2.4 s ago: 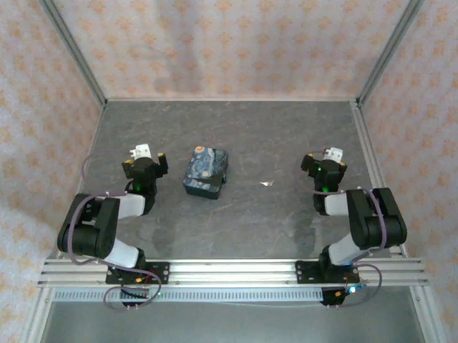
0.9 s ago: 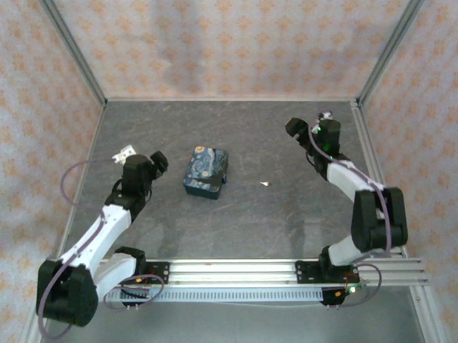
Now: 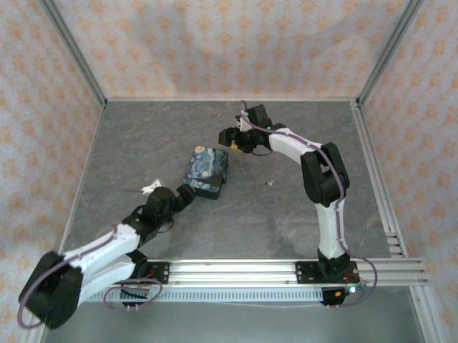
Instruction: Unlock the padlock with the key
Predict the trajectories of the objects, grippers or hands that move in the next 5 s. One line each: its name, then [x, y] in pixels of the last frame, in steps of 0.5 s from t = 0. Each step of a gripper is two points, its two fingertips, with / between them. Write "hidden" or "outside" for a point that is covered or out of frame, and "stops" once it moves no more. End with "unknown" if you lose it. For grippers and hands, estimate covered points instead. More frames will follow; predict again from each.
Starry Night tin box with padlock: [206, 172] [209, 170] [217, 170] [222, 163] [224, 160] stops
robot's left gripper: [173, 203]/[190, 189] [187, 185]/[205, 173] [189, 170]/[207, 158] [199, 152]/[216, 143] [200, 148]/[219, 139] [186, 150]/[207, 143] [194, 186]/[217, 185] [197, 191]/[221, 191] [196, 193]/[220, 193] [196, 193]/[220, 193] [193, 196]/[217, 195]
robot's right gripper: [218, 143]/[231, 147] [212, 146]/[223, 148] [227, 160]/[237, 162] [234, 160]/[244, 163] [235, 155]/[249, 159] [266, 155]/[279, 160] [269, 176]/[278, 180] [268, 179]/[276, 183] stops

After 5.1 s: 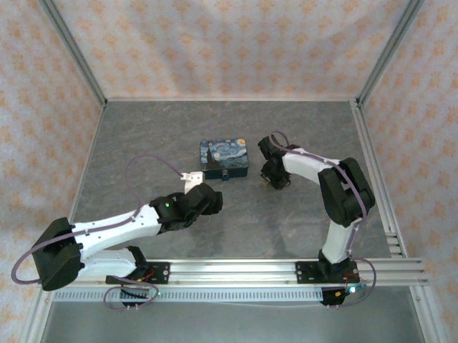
small silver keys on a ring: [267, 184] [267, 184] [265, 184] hidden hidden [254, 144] [254, 136] [254, 127] stops
robot's left gripper: [193, 196]/[217, 196] [191, 197]/[215, 197] [190, 197]/[214, 197] [191, 189]/[215, 188] [197, 154]/[221, 150] [218, 142]/[234, 139] [230, 138]/[245, 138] [251, 126]/[262, 128] [254, 124]/[262, 127] [257, 126]/[260, 127] [257, 130]/[257, 130]
robot's right gripper: [268, 179]/[274, 184] [266, 180]/[271, 185] [267, 182]/[267, 182] [266, 178]/[266, 178] [268, 150]/[268, 150] [257, 140]/[257, 140] [255, 127]/[255, 127] [257, 122]/[257, 122] stops

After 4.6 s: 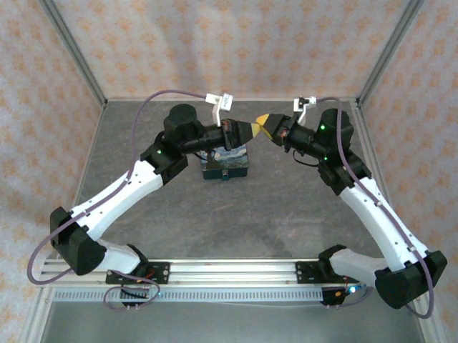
small silver keys on a ring: [257, 124] [255, 126] [254, 132] [256, 130] [256, 130] [256, 130] [256, 130] stops
robot's left gripper: [257, 127]/[260, 127] [255, 131]/[255, 131] [251, 137]/[252, 138] [246, 136]/[251, 138] [255, 135]/[265, 138] [257, 137]/[262, 140] [253, 136]/[259, 139] [254, 137]/[262, 141] [256, 137]/[261, 140] [254, 138]/[256, 139] [250, 138]/[255, 140]
robot's right gripper: [258, 121]/[258, 121] [258, 122]/[258, 122] [257, 130]/[257, 130] stops

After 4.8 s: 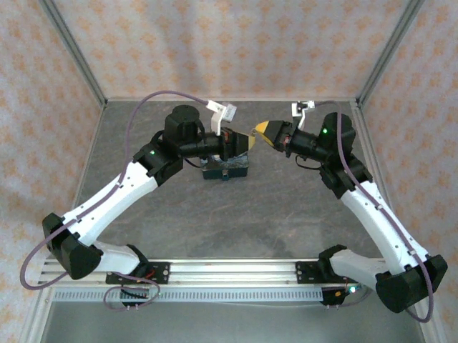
small silver keys on a ring: [253, 133] [253, 133] [254, 132] [254, 132] [254, 131] [254, 131] [254, 133] [254, 137] [254, 141] [255, 149] [255, 152]
robot's left gripper: [252, 138]/[254, 140] [252, 139]/[253, 140] [249, 132]/[257, 136] [251, 132]/[257, 135] [252, 132]/[259, 136] [254, 134]/[258, 135] [255, 137]/[256, 138] [254, 138]/[254, 139] [250, 146]/[250, 146] [254, 153]/[254, 153] [253, 155]/[254, 156]
robot's right gripper: [258, 128]/[258, 128] [257, 129]/[257, 129] [256, 130]/[256, 130] [256, 130]/[256, 130] [256, 129]/[256, 129] [257, 129]/[257, 129] [258, 127]/[258, 127] [258, 128]/[258, 128] [262, 134]/[265, 138] [258, 139]/[259, 141] [254, 147]/[255, 148]

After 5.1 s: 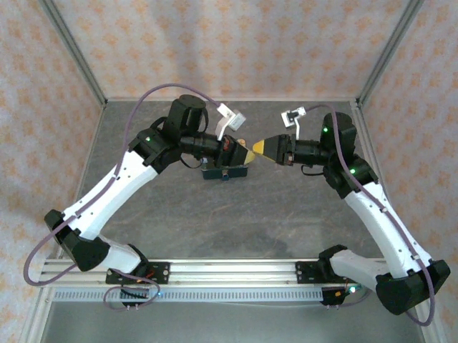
small silver keys on a ring: [255, 152] [258, 156] [258, 157] hidden hidden hidden hidden hidden hidden [257, 182] [256, 180]
robot's left gripper: [253, 156]/[254, 156] [254, 158]/[254, 158] [250, 148]/[255, 153] [239, 134]/[251, 130] [246, 131]/[254, 113] [260, 134]/[265, 116] [262, 133]/[268, 112] [265, 128]/[267, 114] [260, 119]/[260, 116] [255, 134]/[259, 113] [218, 157]/[230, 143]
robot's right gripper: [254, 148]/[255, 149] [254, 151]/[254, 151] [258, 149]/[258, 149] [268, 133]/[268, 133] [263, 125]/[263, 125] [261, 121]/[261, 121] [259, 122]/[259, 122] [259, 122]/[259, 122] [260, 138]/[260, 137] [264, 139]/[264, 139] [256, 156]/[281, 152]

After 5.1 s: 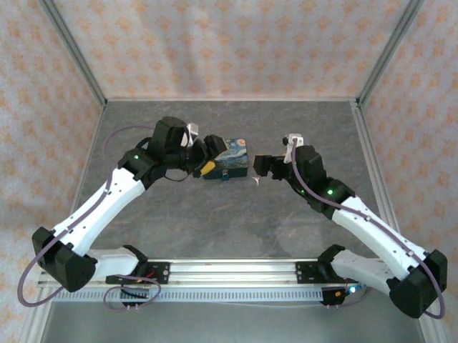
small silver keys on a ring: [256, 180] [256, 180] hidden hidden hidden hidden hidden [262, 144] [262, 142] hidden hidden
robot's left gripper: [214, 163]/[227, 149] [205, 174]/[219, 161] [203, 177]/[217, 164] [202, 177]/[216, 165] [200, 179]/[214, 167] [200, 179]/[214, 167] [200, 177]/[214, 166] [220, 162]/[234, 150] [247, 143]/[258, 127] [249, 145]/[259, 131] [253, 146]/[261, 134]
robot's right gripper: [258, 157]/[282, 156] [260, 182]/[273, 184] [256, 178]/[266, 178] [256, 180]/[265, 179] [259, 179]/[262, 179] [258, 177]/[258, 177] [267, 170]/[267, 170] [269, 149]/[269, 149] [266, 148]/[266, 148] [269, 143]/[269, 143] [262, 143]/[262, 143]

